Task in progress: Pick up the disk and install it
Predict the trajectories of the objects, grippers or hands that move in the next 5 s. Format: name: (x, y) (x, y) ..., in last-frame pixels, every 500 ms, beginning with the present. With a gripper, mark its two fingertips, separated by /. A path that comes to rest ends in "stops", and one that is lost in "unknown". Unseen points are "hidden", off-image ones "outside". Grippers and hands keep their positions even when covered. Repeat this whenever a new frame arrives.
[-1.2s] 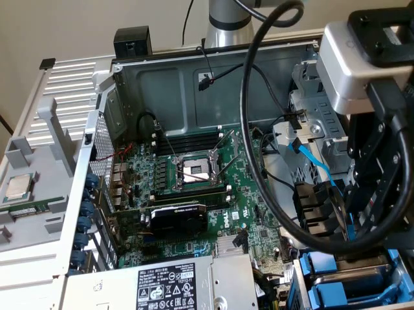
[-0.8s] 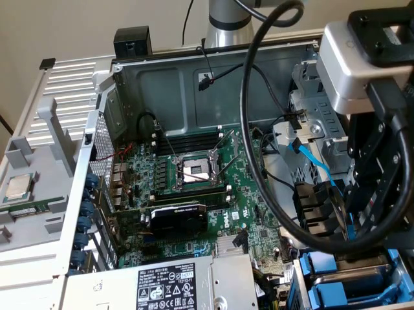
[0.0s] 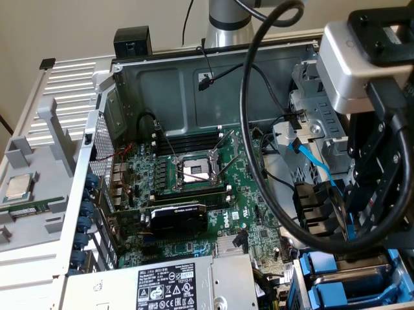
black robot gripper: (361, 245)/(346, 205) (361, 245)/(346, 205) (360, 244)/(346, 207) (358, 239)/(349, 214) (357, 237)/(350, 218) (358, 235)/(352, 220) (358, 234)/(353, 222) (358, 233)/(354, 224) (358, 233)/(354, 224) (358, 234)/(354, 226) (359, 237)/(354, 228)

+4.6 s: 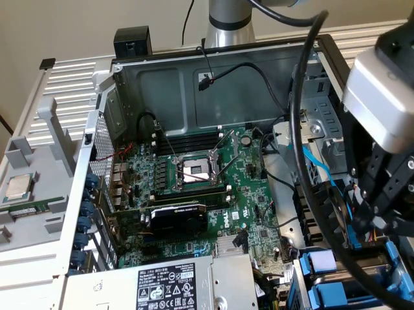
black robot gripper: (358, 234)/(354, 226) (359, 238)/(354, 229) (360, 240)/(355, 231) (361, 241)/(356, 233) (362, 242)/(357, 234) (363, 241)/(358, 234) (366, 237)/(361, 230) (373, 226)/(368, 220) stops

